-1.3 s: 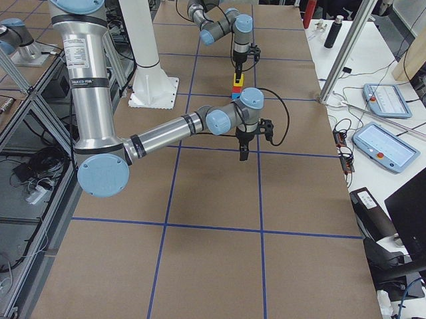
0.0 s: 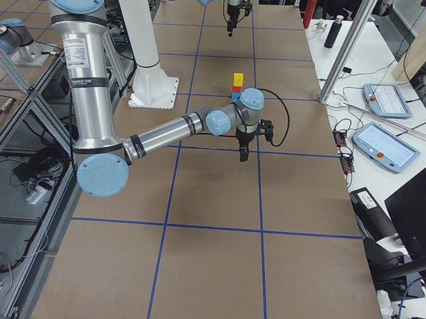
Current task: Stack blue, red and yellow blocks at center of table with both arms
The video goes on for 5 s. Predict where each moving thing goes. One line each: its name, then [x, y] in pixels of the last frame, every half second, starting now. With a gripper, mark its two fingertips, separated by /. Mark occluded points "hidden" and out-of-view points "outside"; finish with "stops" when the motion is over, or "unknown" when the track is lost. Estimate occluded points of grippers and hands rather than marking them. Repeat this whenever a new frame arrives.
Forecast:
robot's left gripper: [235, 28]/[231, 36] [239, 7]/[235, 12] [239, 3]/[236, 7] [240, 1]/[236, 7] stops
robot's right gripper: [241, 144]/[242, 160] [241, 144]/[242, 160] [244, 152]/[244, 170] [244, 162]/[246, 183] [244, 163]/[246, 184] [244, 163]/[246, 184] [244, 164]/[246, 185] [244, 164]/[246, 185] [244, 165]/[245, 186] [242, 170]/[243, 191] [244, 171]/[245, 192]

